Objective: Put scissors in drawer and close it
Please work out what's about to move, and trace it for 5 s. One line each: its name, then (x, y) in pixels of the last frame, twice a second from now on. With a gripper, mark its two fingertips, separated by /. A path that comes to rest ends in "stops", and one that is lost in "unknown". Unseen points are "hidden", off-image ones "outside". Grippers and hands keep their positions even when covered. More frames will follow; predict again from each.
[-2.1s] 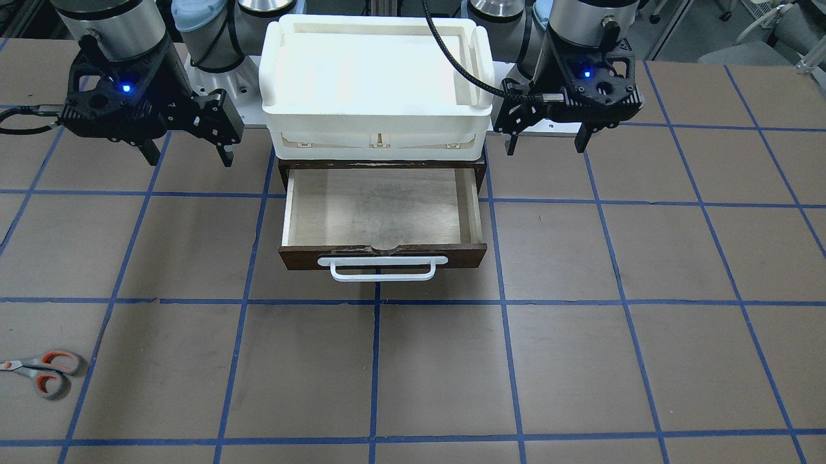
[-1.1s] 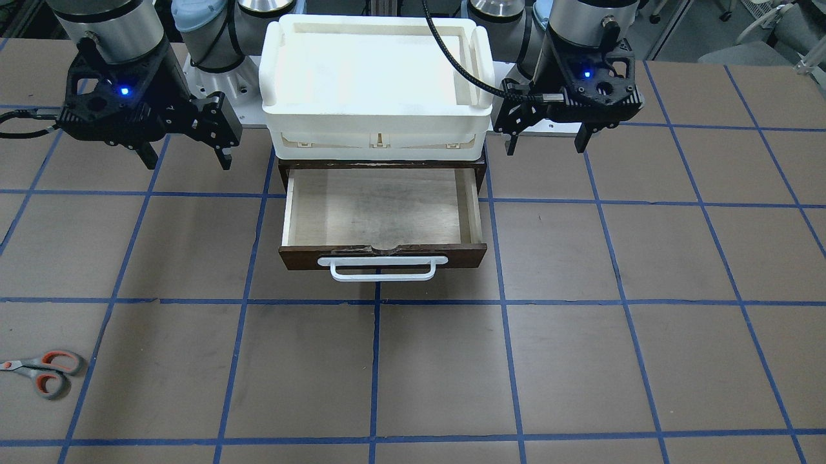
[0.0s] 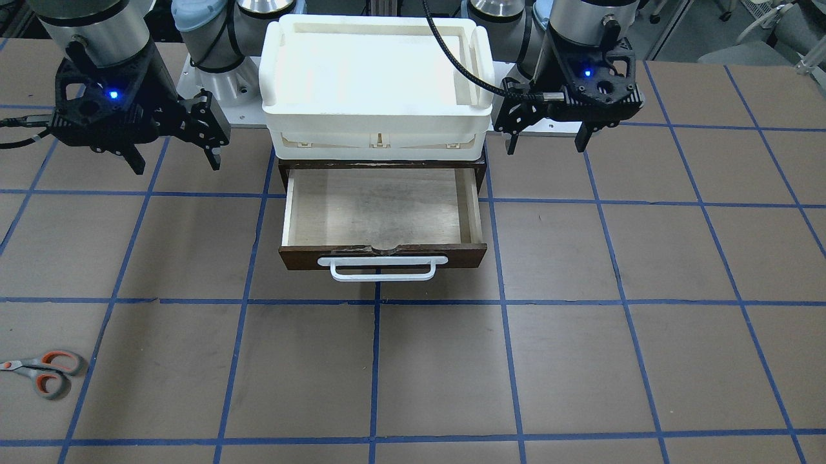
robot's right gripper: (224, 162)/(158, 165) (192, 166)/(124, 174) (146, 170)/(77, 188) (93, 194)/(26, 225) (58, 235)/(3, 275) (56, 272)/(13, 316) (54, 300)/(20, 346) (50, 318)/(23, 365) (59, 319)/(35, 365) (64, 317)/(41, 361) (60, 319)/(43, 353)

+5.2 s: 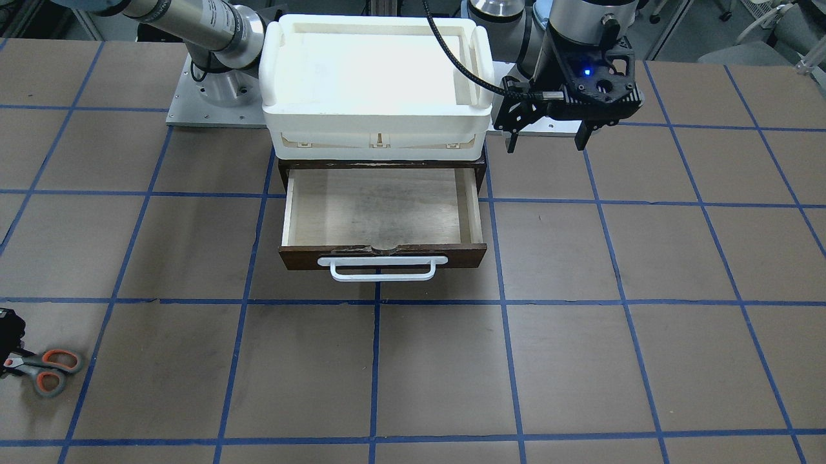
orange-handled scissors: (27, 369) (35, 344) (51, 319) (159, 280) (260, 246) (312, 233) (365, 221) (382, 220) (382, 226) stops
robot's right gripper: (57, 326)/(50, 340) (47, 320)/(40, 334) (67, 288)/(60, 304) (159, 255)/(155, 272) (262, 223)/(260, 239) (336, 200)/(335, 216) (373, 194)/(374, 209) (376, 198)/(378, 212) (377, 196)/(378, 211) (379, 184)/(379, 223) (369, 189)/(337, 231)

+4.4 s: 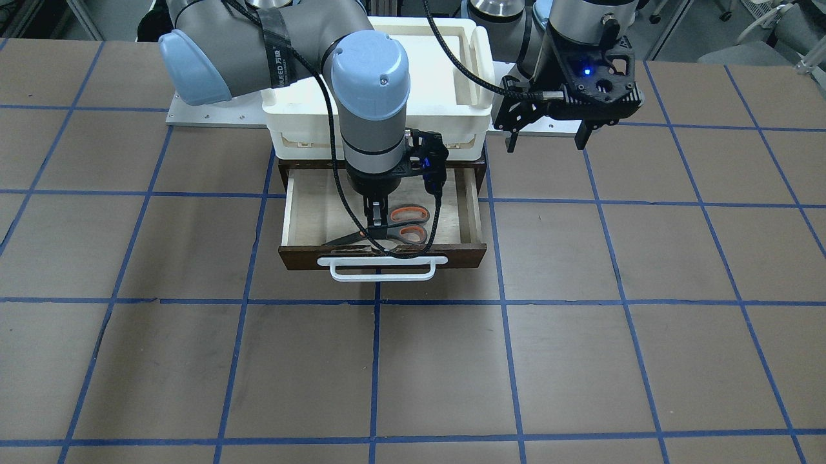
robot's left gripper: (578, 140)/(514, 143) (578, 140)/(514, 143) (578, 140)/(514, 143) (578, 140)/(514, 143) (578, 140)/(514, 143) (560, 162)/(499, 171) (529, 217)/(468, 225) (480, 264)/(419, 272) (439, 291)/(383, 297) (426, 304)/(374, 303) (428, 299)/(378, 297)
robot's right gripper: (379, 188)/(380, 219) (375, 186)/(351, 231) (332, 202)/(277, 228) (253, 212)/(189, 219) (234, 190)/(170, 187) (229, 173)/(164, 170) (226, 166)/(160, 163) stops

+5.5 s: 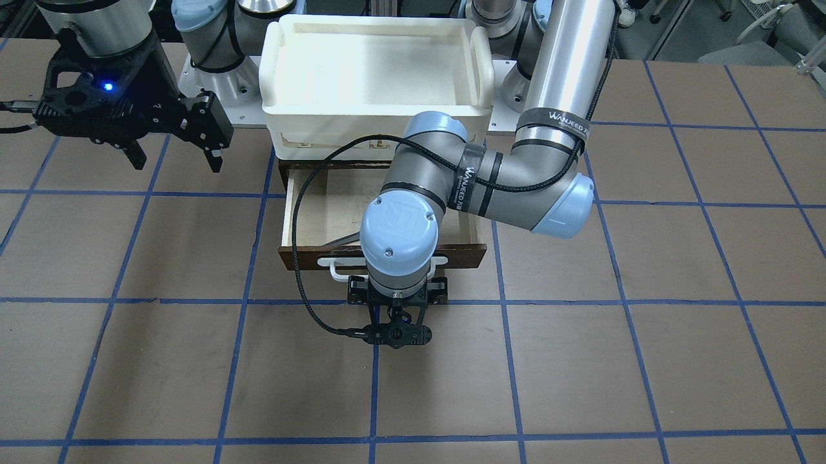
orange-handled scissors: (383, 231) (384, 227) (385, 222) (384, 211) (384, 200) (383, 195) (383, 195) hidden hidden hidden hidden
wooden drawer with white handle: (382, 222) (382, 217) (382, 212) (382, 203) (382, 193) (382, 189) (382, 188) (382, 175) (382, 161) stops
robot's left gripper: (431, 269)/(381, 269) (434, 249)/(381, 250) (435, 281)/(383, 283) (422, 269)/(373, 270) (418, 227)/(368, 229) (421, 239)/(370, 241) (423, 211)/(373, 213) (426, 174)/(379, 176) (428, 164)/(379, 167) (433, 182)/(379, 185) (511, 161)/(447, 161)

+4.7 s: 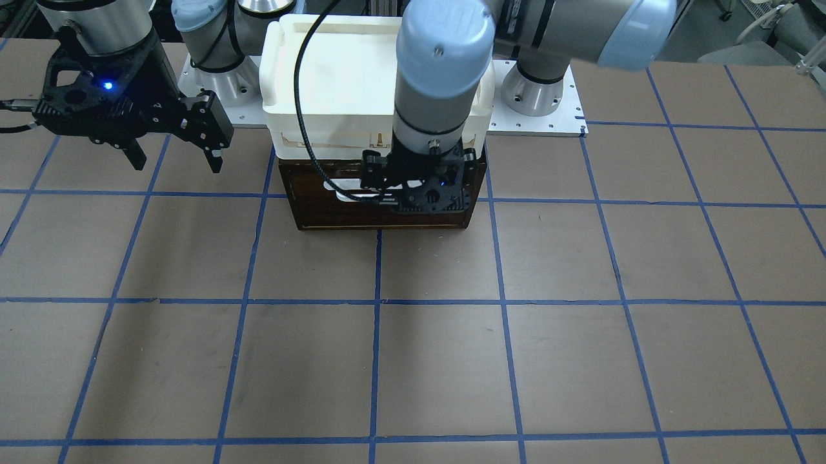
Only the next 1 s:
robot's left gripper: (451, 181)/(393, 183) (542, 148)/(477, 147) (577, 160)/(510, 160)

